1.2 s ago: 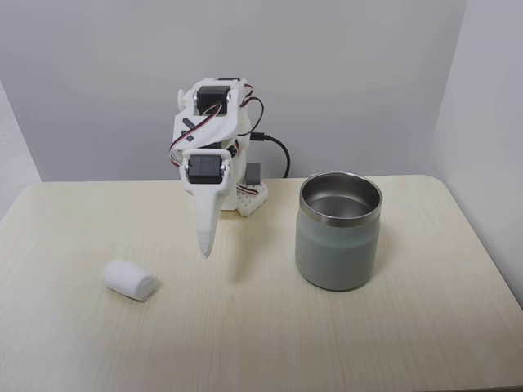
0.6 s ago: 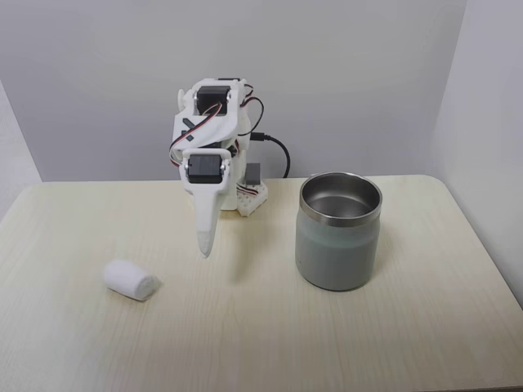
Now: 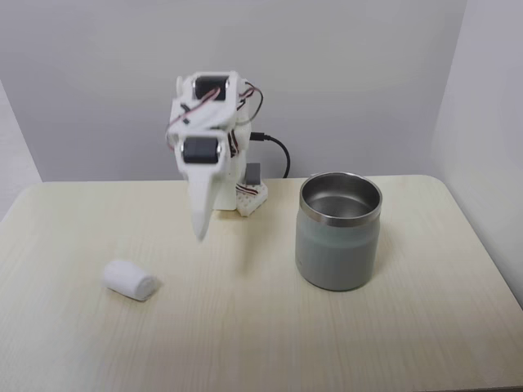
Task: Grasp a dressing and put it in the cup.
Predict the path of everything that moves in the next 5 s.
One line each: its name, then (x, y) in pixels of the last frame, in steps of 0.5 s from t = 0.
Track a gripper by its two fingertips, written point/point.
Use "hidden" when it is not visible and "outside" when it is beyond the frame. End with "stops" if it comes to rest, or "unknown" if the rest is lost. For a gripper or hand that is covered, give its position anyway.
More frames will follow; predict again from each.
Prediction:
white rolled gauze dressing: (130, 280) (130, 280) (130, 280) (130, 280) (130, 280) (127, 244) (123, 199) (132, 159) (219, 141) (315, 144) (340, 159)
white robot gripper: (199, 238)/(202, 230) (187, 160)/(190, 155) (137, 182)/(160, 177) (108, 236)/(139, 219) (106, 286)/(134, 259) (109, 260)/(131, 235) (114, 216)/(129, 197) (130, 176)/(139, 162) (226, 156)/(224, 145) (332, 155)/(312, 148) (361, 172)/(332, 168)

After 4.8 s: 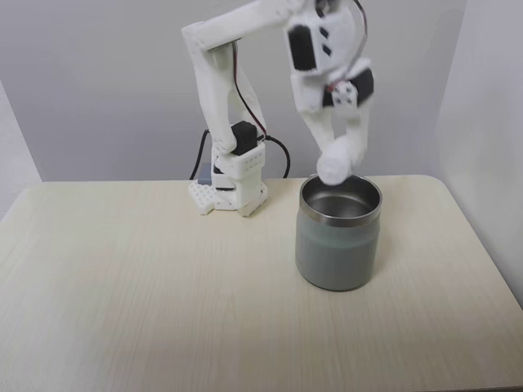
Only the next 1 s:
white robot gripper: (358, 167)/(332, 164) (367, 178)/(333, 174) (371, 174)/(334, 172)

